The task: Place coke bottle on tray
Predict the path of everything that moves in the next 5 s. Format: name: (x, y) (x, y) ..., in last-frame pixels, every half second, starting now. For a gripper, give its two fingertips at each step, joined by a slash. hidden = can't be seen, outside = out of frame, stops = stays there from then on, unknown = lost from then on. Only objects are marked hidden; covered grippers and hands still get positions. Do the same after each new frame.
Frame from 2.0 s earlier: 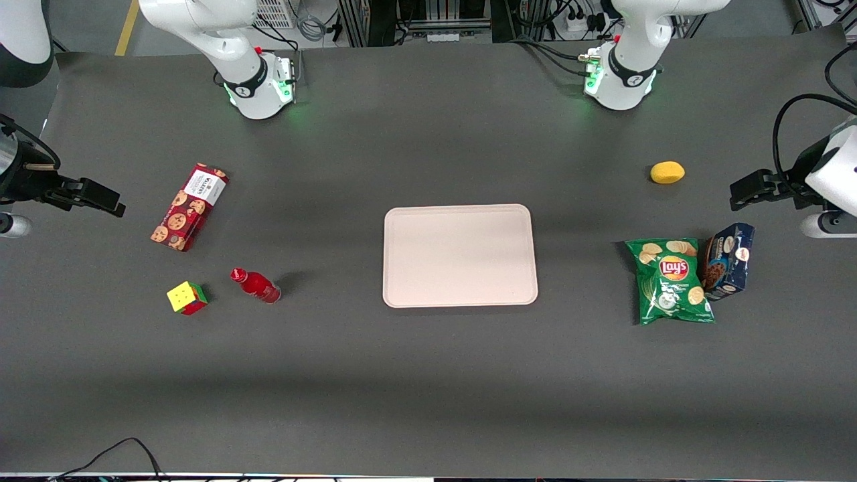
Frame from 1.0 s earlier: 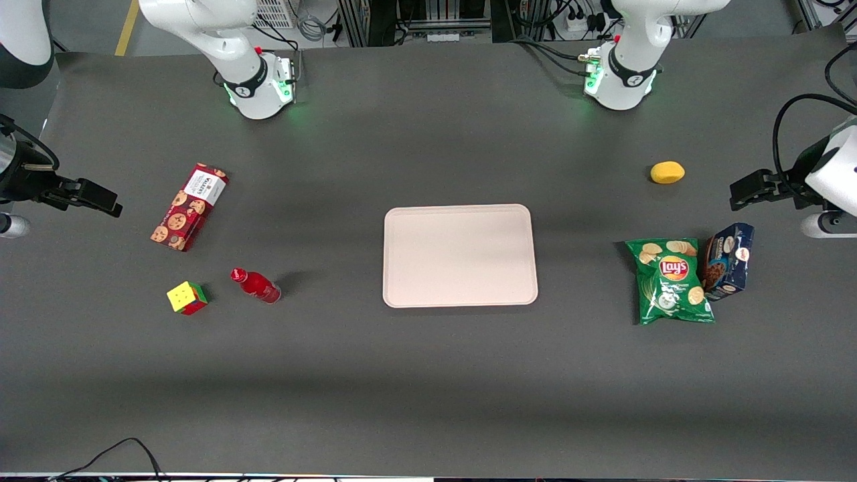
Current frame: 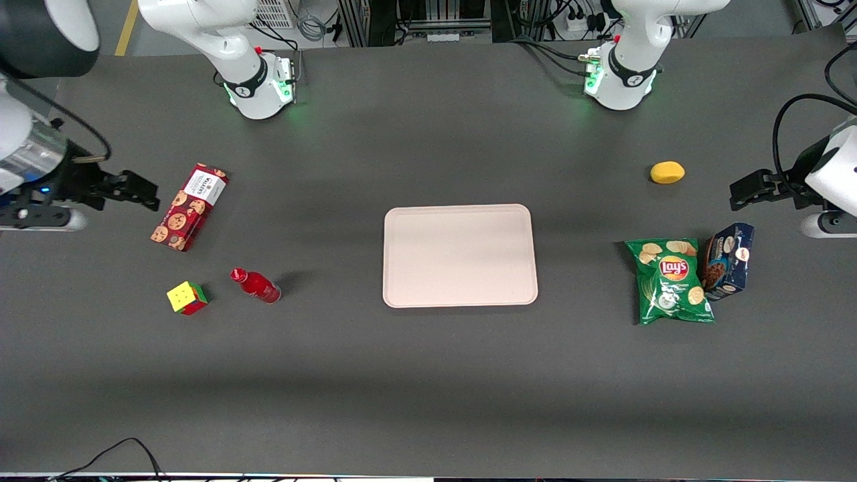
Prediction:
red coke bottle: (258, 285) (258, 285) (258, 285) (258, 285) (258, 285) (258, 285) (258, 285) (258, 285) (258, 285) (258, 285) (242, 276)
gripper: (105, 206)/(155, 207) (150, 206)/(200, 199) (188, 252)/(233, 244) (210, 267)/(250, 259) (219, 278)/(258, 268) (222, 283)/(260, 273) (223, 292)/(262, 281) (225, 289)/(263, 279) (231, 286)/(261, 278) (239, 284)/(256, 280) (221, 277)/(240, 271)

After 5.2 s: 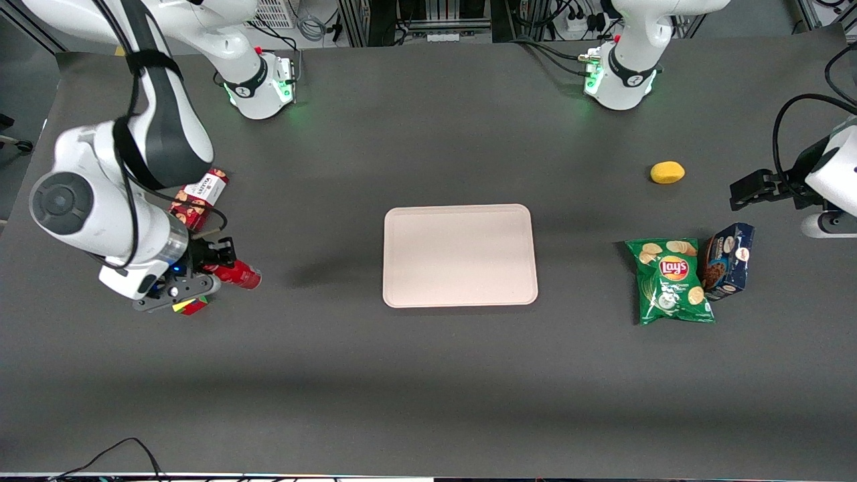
red coke bottle: (237, 273) (238, 252) (287, 230) (365, 215) (390, 234) (399, 249) stops
gripper: (212, 271)/(231, 265) (198, 241)/(219, 234) (260, 221)/(281, 216) (345, 200)/(366, 198) (389, 231)/(407, 230) (391, 246)/(409, 245) (392, 251)/(409, 250) (386, 252)/(411, 252) (378, 252)/(416, 251) (354, 239)/(398, 233) (230, 215)/(281, 211)

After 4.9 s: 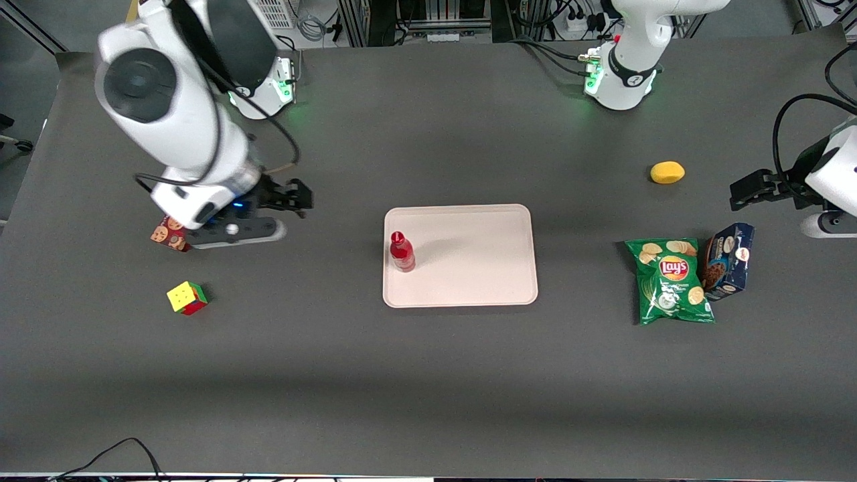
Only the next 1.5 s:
gripper: (252, 220)/(302, 214) (173, 203)/(221, 203) (91, 198)/(137, 207) (72, 193)/(118, 203)

